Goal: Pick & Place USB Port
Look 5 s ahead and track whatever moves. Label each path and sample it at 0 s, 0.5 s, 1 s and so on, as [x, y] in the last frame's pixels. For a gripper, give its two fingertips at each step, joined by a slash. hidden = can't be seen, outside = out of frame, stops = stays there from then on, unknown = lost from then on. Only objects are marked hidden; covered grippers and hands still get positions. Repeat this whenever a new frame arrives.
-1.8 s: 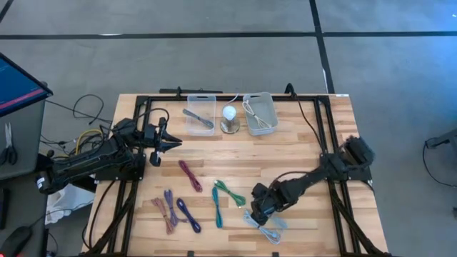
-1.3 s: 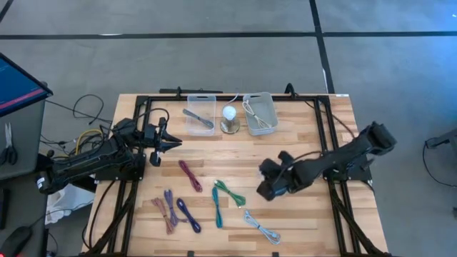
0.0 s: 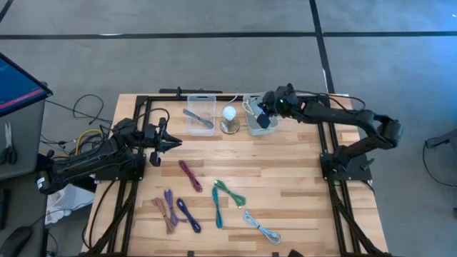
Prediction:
robot's right gripper: [257, 105]/[257, 105] [255, 106]/[255, 106] [258, 101]/[260, 97] [267, 127]/[269, 124] [263, 168]/[264, 165] [262, 194]/[263, 191] [259, 202]/[261, 199] [257, 214]/[259, 211] [259, 220]/[261, 217] [259, 231]/[261, 228] [259, 231]/[261, 228]

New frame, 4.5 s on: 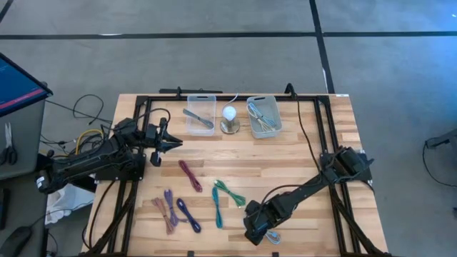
light blue coiled cable: [262, 228] [262, 228] [262, 228] [264, 205] [267, 178] [270, 152] [270, 136] [271, 120] [271, 108] stops
robot's right gripper: [259, 231]/[261, 228] [259, 231]/[261, 228] [259, 227]/[259, 226] [259, 212]/[259, 212] [266, 181]/[266, 181] [272, 154]/[272, 154] [272, 135]/[272, 135] [269, 119]/[269, 119] [268, 108]/[268, 108] [266, 112]/[266, 112] [264, 108]/[265, 107]

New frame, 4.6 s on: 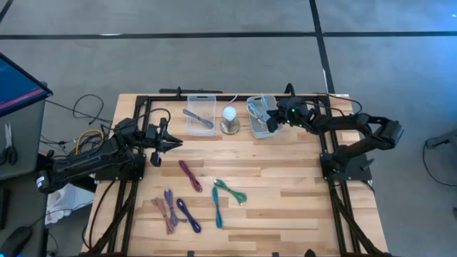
light blue coiled cable: [268, 111] [269, 109] [270, 108] [270, 105] [268, 103] [264, 107] [260, 110] stops
robot's right gripper: [266, 112]/[266, 112] [264, 109]/[266, 108] [264, 111]/[267, 109] [262, 111]/[268, 106] [263, 110]/[269, 105] [261, 117]/[268, 110] [251, 126]/[256, 118] [245, 132]/[250, 123] [243, 149]/[245, 140] [237, 170]/[238, 161] [234, 179]/[235, 171]

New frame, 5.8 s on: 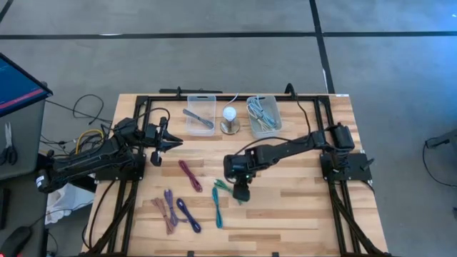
green coiled cable: [231, 192] [231, 191] [231, 191] [231, 191] [230, 191] [230, 190] [229, 182] [234, 165] [244, 143] [255, 126] [267, 109]
robot's right gripper: [235, 193]/[236, 186] [233, 188]/[234, 181] [232, 187]/[234, 180] [234, 192]/[236, 185] [234, 196]/[236, 189] [234, 197]/[235, 192] [233, 191]/[233, 191] [239, 169]/[240, 169] [251, 143]/[251, 143] [261, 122]/[261, 122] [269, 114]/[269, 114]

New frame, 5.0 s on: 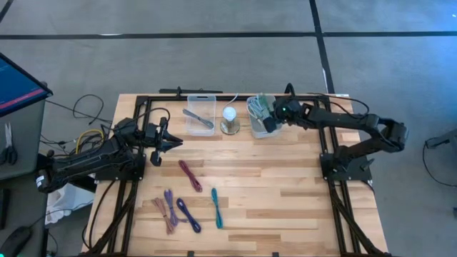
robot's left gripper: [183, 141]/[183, 143] [183, 141]/[183, 143] [183, 141]/[183, 143] [183, 141]/[183, 143] [182, 144]/[181, 146] [183, 143]/[183, 145] [184, 141]/[184, 143] [188, 148]/[188, 151] [191, 141]/[190, 145] [188, 134]/[188, 137] [185, 149]/[185, 149]
robot's right gripper: [269, 114]/[269, 114] [268, 119]/[268, 119] [264, 112]/[266, 110] [254, 120]/[256, 118] [247, 128]/[247, 126] [258, 131]/[258, 128] [272, 133]/[273, 130] [277, 132]/[278, 130] stops

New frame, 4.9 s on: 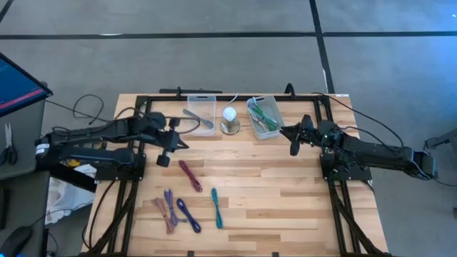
maroon coiled cable: [191, 176] [191, 176] [191, 176] [191, 176] [191, 176] [190, 177] [191, 175] [193, 159] [193, 116] [199, 106] [199, 106]
robot's left gripper: [188, 148]/[188, 148] [185, 152]/[185, 152] [187, 151]/[185, 154] [188, 163]/[185, 169] [192, 167]/[187, 175] [190, 172]/[186, 178] [189, 174]/[188, 177] [193, 159]/[193, 160] [194, 113]/[194, 114] [199, 108]/[200, 109] [199, 109]/[199, 109]

